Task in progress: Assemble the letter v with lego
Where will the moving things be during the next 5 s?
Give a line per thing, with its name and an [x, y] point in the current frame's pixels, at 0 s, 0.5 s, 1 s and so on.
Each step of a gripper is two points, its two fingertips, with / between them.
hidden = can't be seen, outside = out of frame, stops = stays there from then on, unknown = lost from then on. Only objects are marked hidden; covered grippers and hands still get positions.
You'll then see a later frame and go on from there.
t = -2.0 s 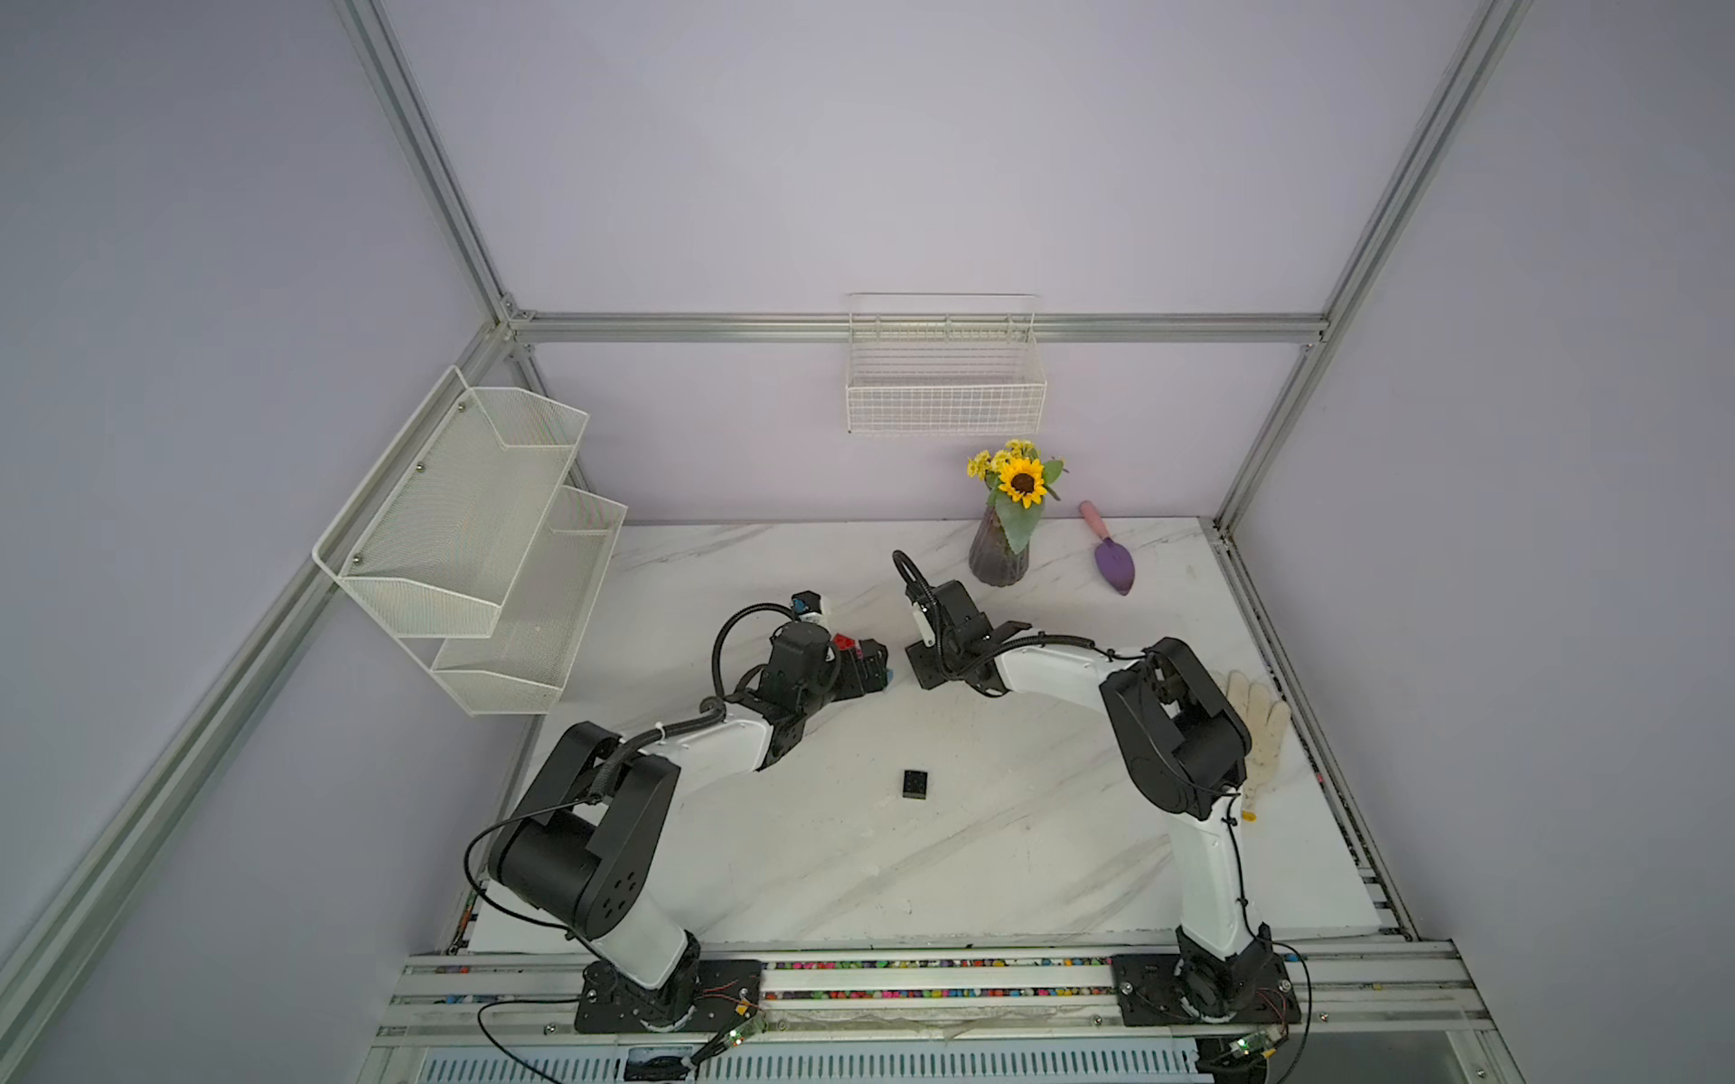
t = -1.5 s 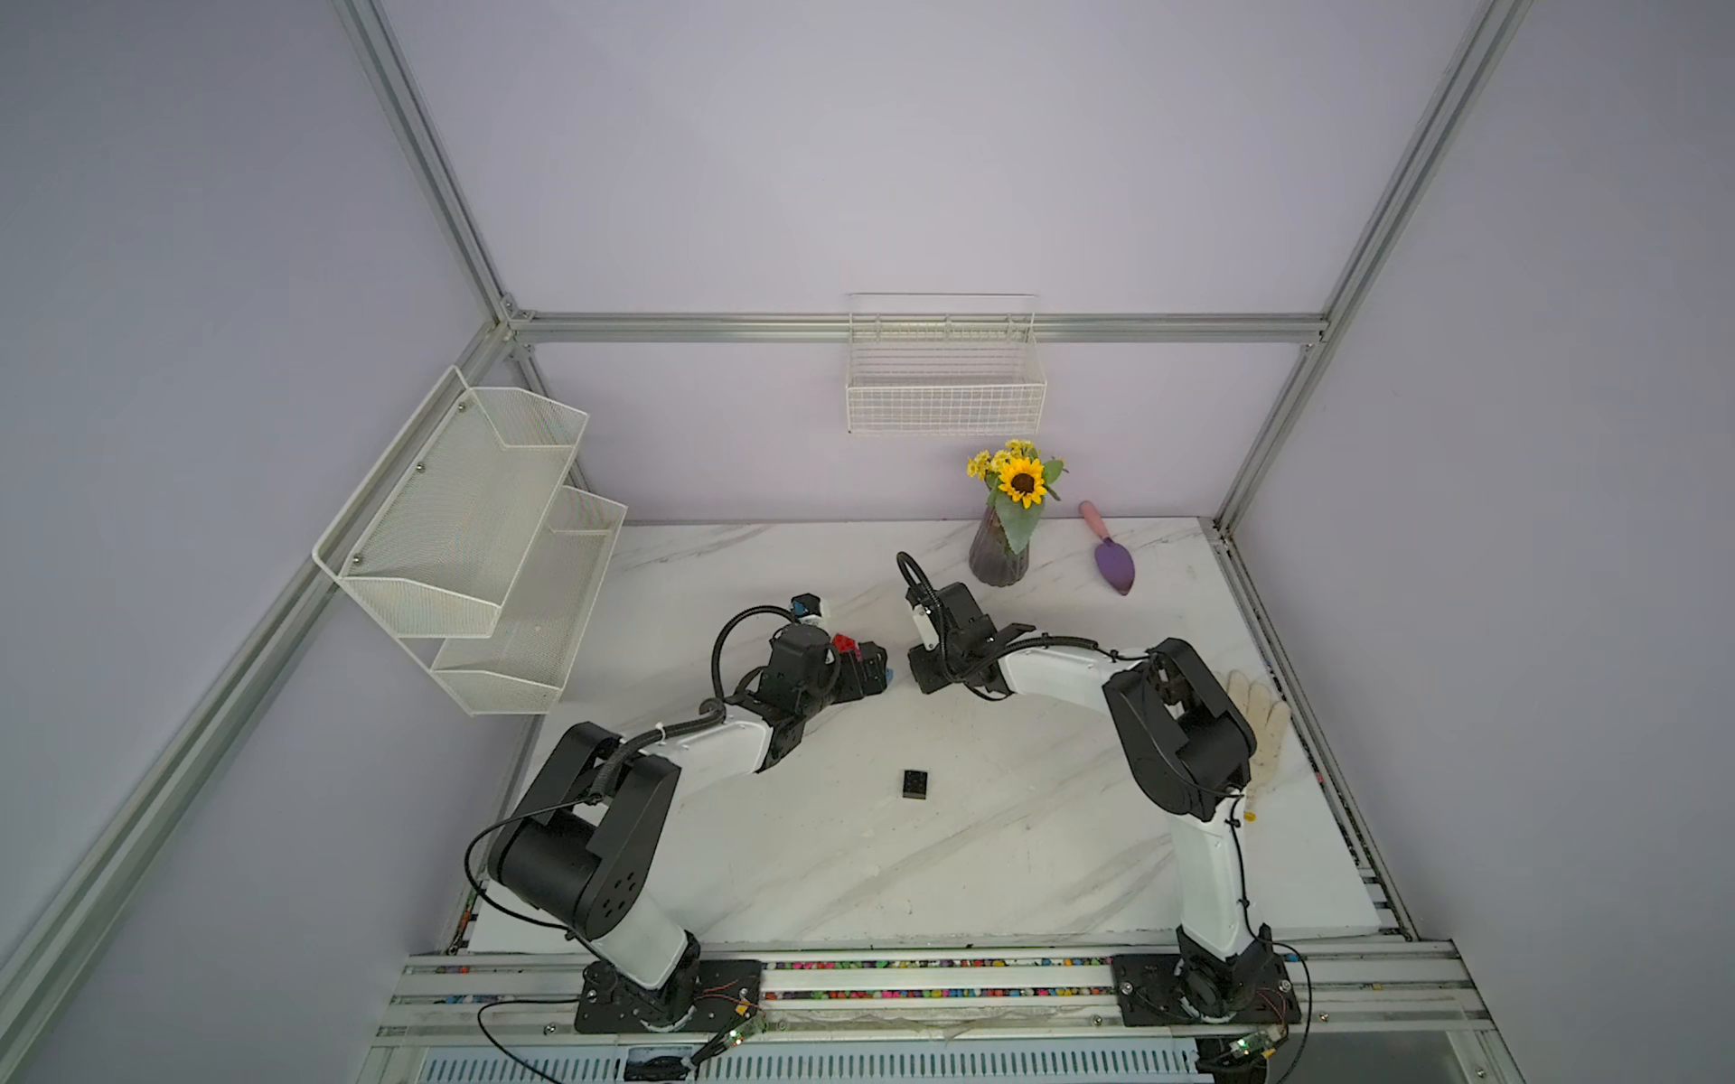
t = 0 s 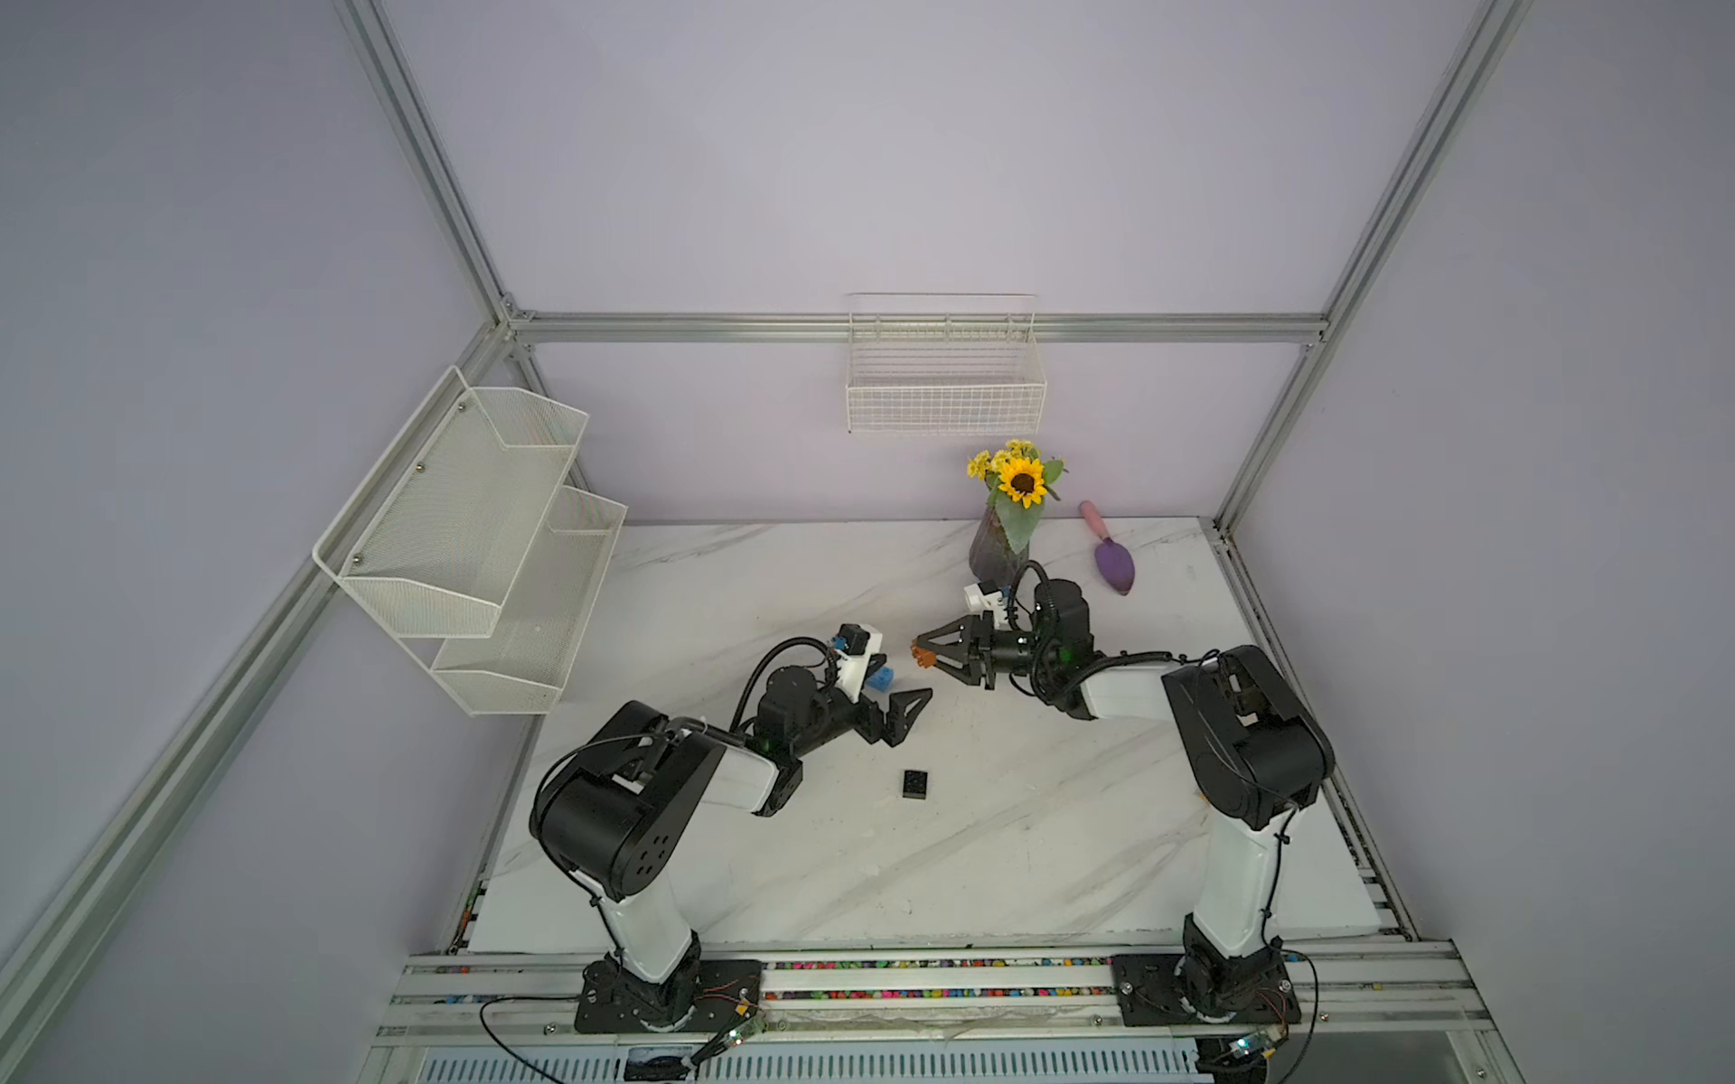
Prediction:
orange lego brick: [924, 653] [919, 653] [919, 650] [917, 652] [917, 652] [925, 639] [930, 631] hidden hidden [976, 732] [976, 732]
robot's left gripper: [888, 660]/[930, 694] [897, 633]/[936, 667] [907, 628]/[941, 660] [913, 637]/[939, 662] [921, 645]/[936, 660] [919, 638]/[934, 652] [940, 645]/[956, 655] [971, 701]/[987, 713] [967, 735]/[983, 748] [964, 722]/[993, 744] [922, 670]/[981, 697]
robot's right gripper: [919, 642]/[922, 656] [919, 645]/[920, 659] [917, 646]/[917, 660] [916, 645]/[916, 660] [915, 646]/[915, 662] [916, 621]/[916, 661] [989, 591]/[1037, 607] [1054, 634]/[1118, 644] [1040, 648]/[1103, 654] [1031, 652]/[1092, 658] [994, 684]/[1054, 680]

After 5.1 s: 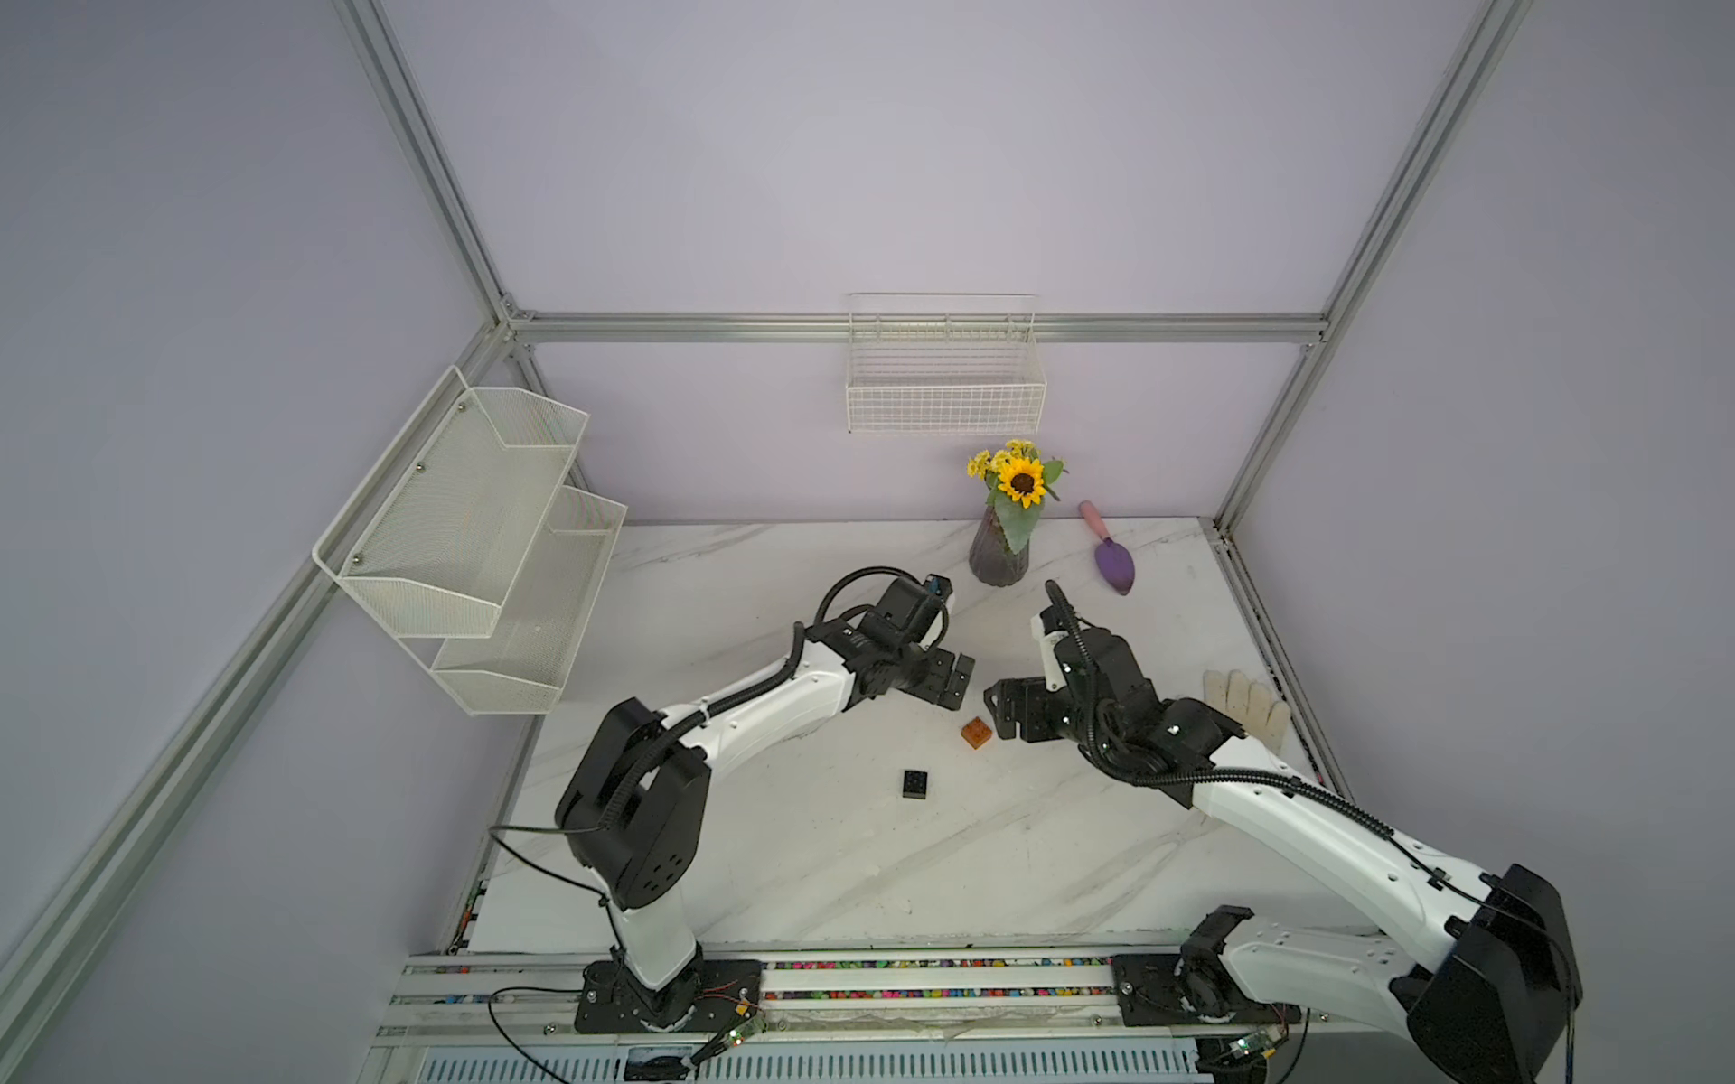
robot's left gripper: [909, 659]/[970, 682] [810, 692]/[877, 694] [786, 698]/[855, 696] [784, 700]/[852, 697] [782, 701]/[850, 698] [778, 708]/[846, 704] [778, 712]/[846, 708] [806, 709]/[869, 709] [834, 713]/[893, 717] stops
robot's right gripper: [986, 694]/[1044, 690] [913, 787]/[968, 782] [887, 776]/[930, 778] [894, 774]/[930, 777] [899, 776]/[926, 778] [905, 781]/[927, 782] [934, 760]/[956, 756] [959, 718]/[977, 708] [973, 716]/[990, 706] [972, 732]/[988, 722] [969, 733]/[986, 724]

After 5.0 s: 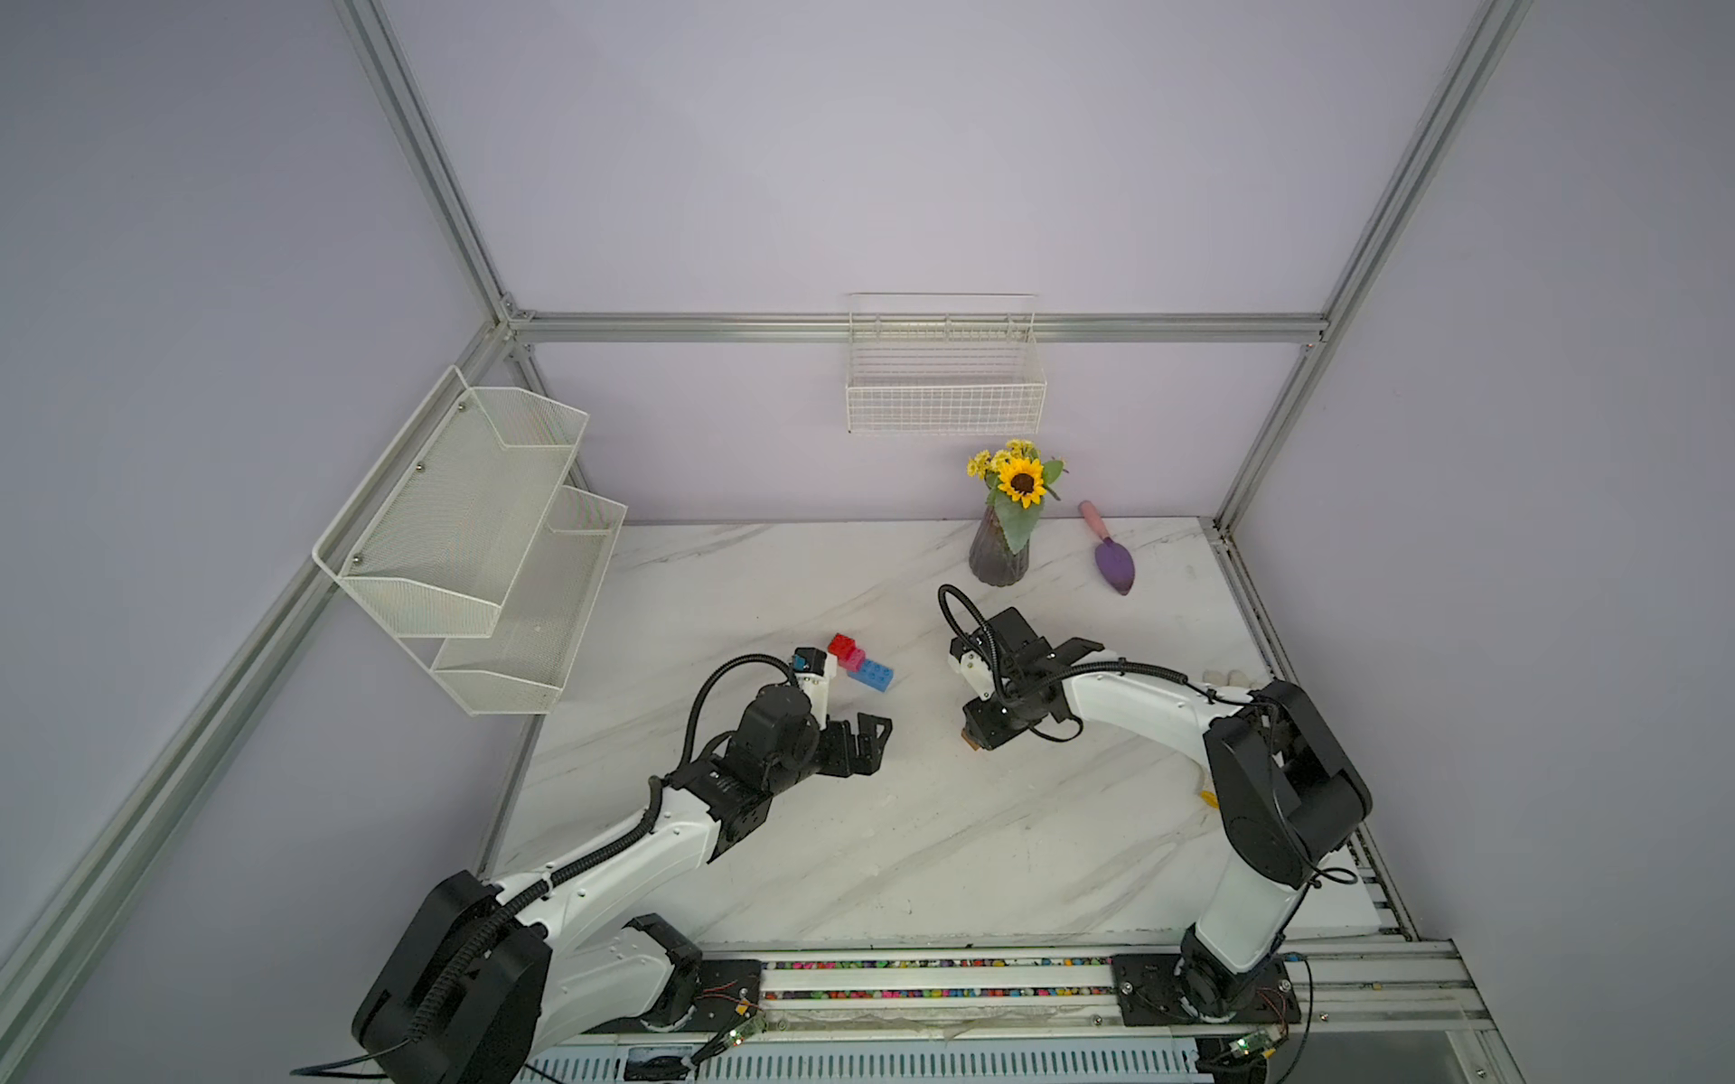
orange lego brick: [976, 732] [954, 721] [922, 710] [922, 712] [922, 713] [923, 714] hidden hidden hidden hidden hidden
robot's right gripper: [970, 733]/[986, 724] [948, 723]/[965, 715] [914, 711]/[930, 701] [916, 717]/[931, 705] [916, 718]/[930, 705] [921, 722]/[935, 710] [923, 725]/[940, 716] [924, 725]/[942, 716] [924, 741]/[959, 723] [922, 771]/[959, 750] [925, 751]/[963, 740]

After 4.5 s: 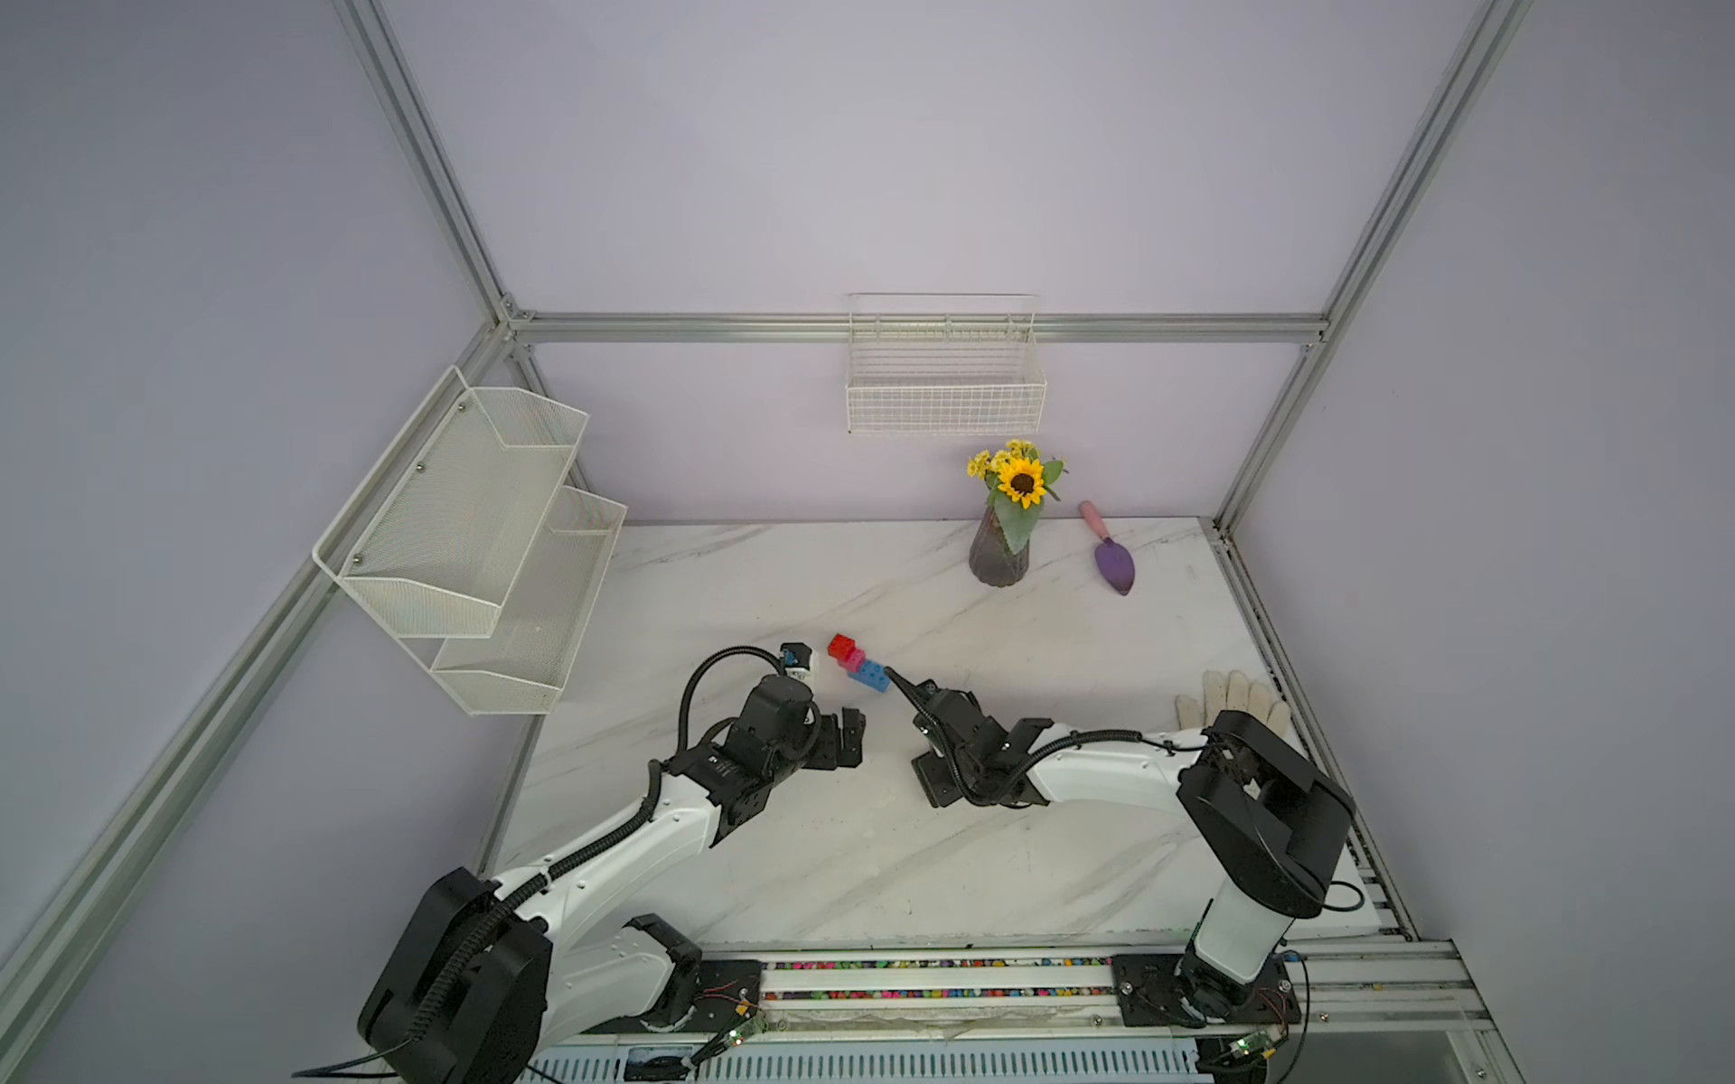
robot's right gripper: [922, 772]/[959, 752] [925, 750]/[962, 740] [927, 749]/[949, 741] [911, 716]/[928, 705] [910, 724]/[933, 706] [912, 727]/[938, 707] [913, 732]/[941, 715] [907, 717]/[934, 701] [910, 717]/[935, 702] [913, 713]/[930, 704] [882, 681]/[897, 668]

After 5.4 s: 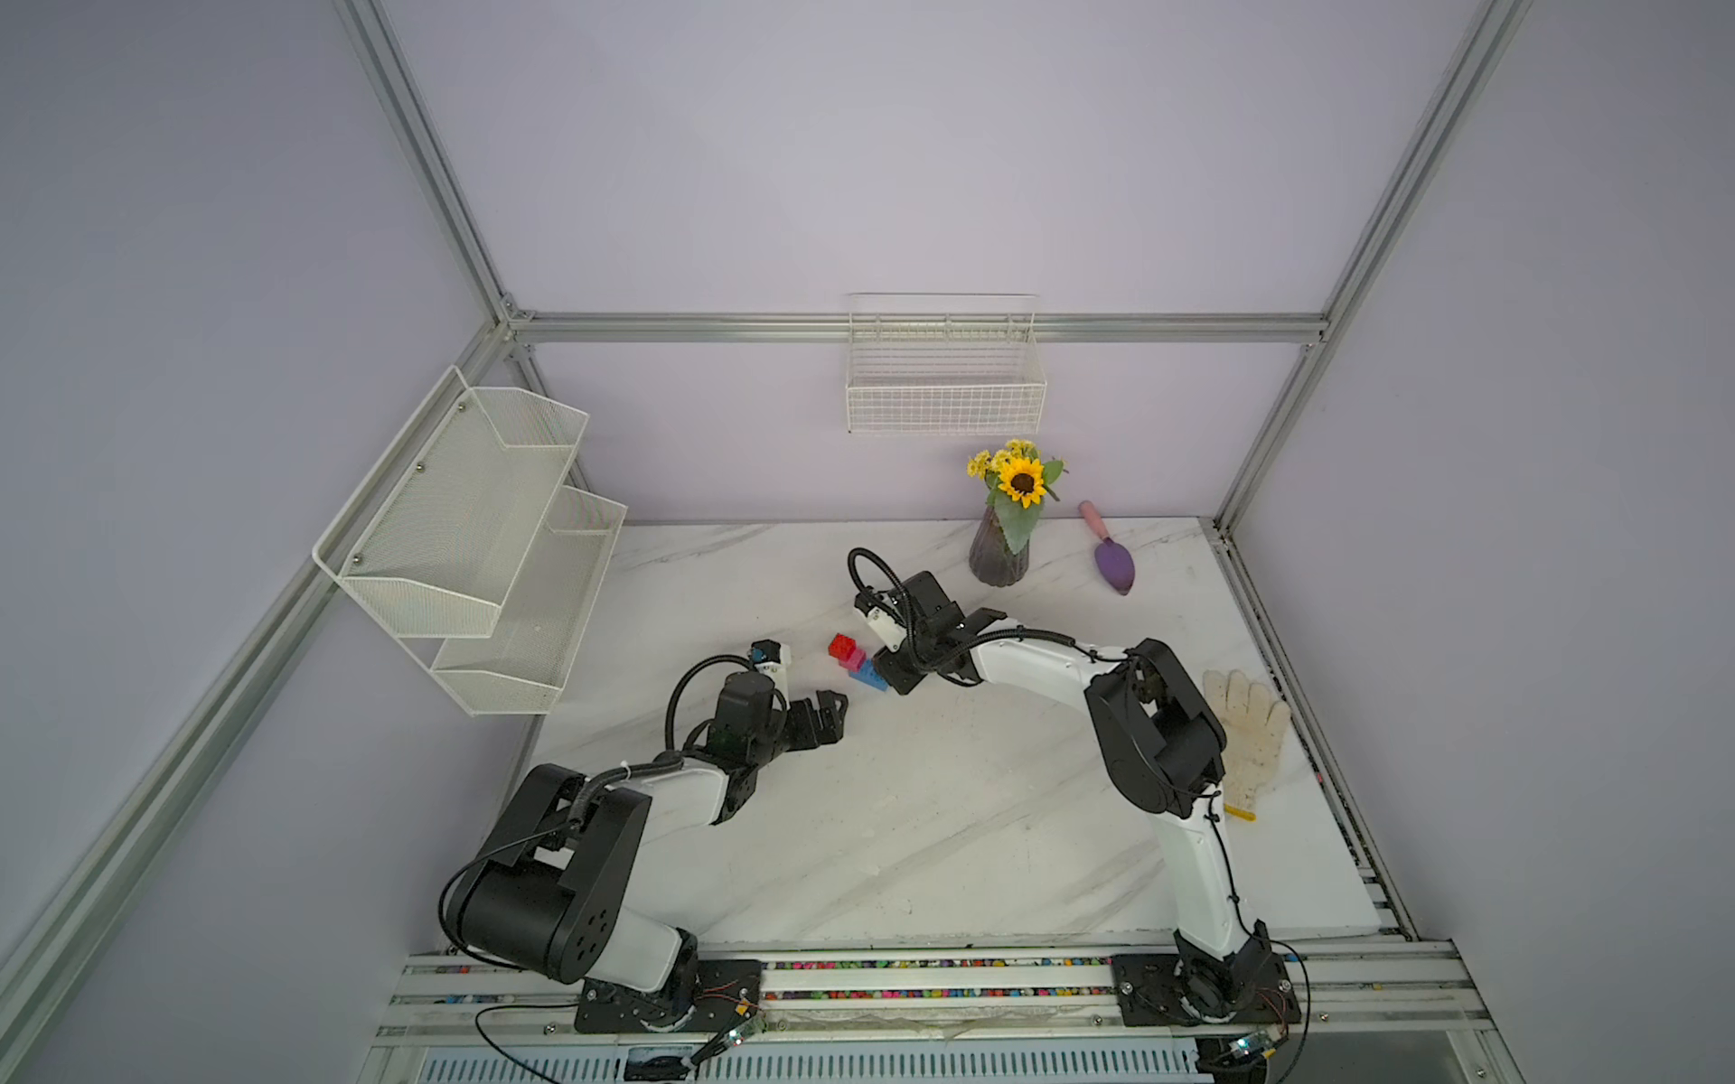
robot's right gripper: [875, 670]/[889, 657] [883, 680]/[896, 666] [884, 667]/[898, 653] [891, 689]/[904, 675] [892, 693]/[905, 679] [890, 693]/[903, 679] [883, 702]/[897, 689] [878, 706]/[894, 694] [883, 711]/[900, 700] stops

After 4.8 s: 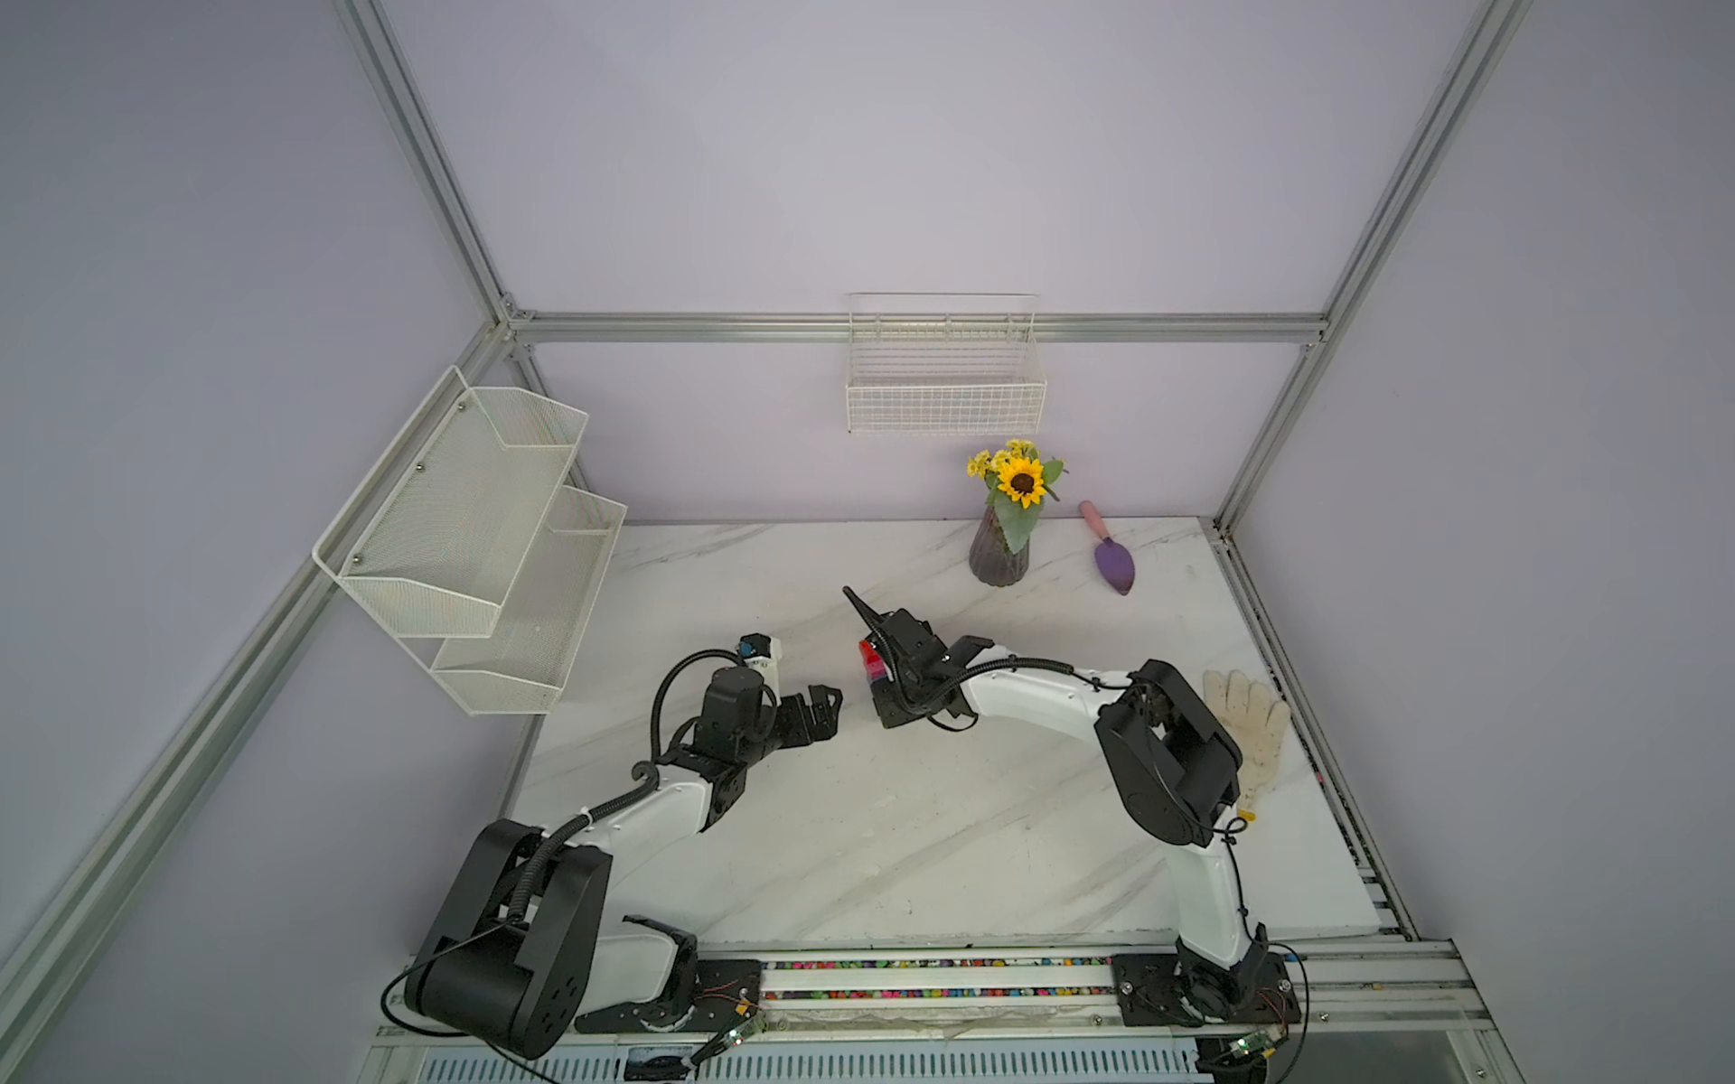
robot's right gripper: [886, 710]/[905, 703] [889, 723]/[925, 711] [877, 710]/[912, 697] [870, 700]/[905, 687] [879, 714]/[915, 698] [899, 737]/[933, 719] [913, 770]/[944, 749] [900, 779]/[930, 757] [910, 781]/[940, 760] stops

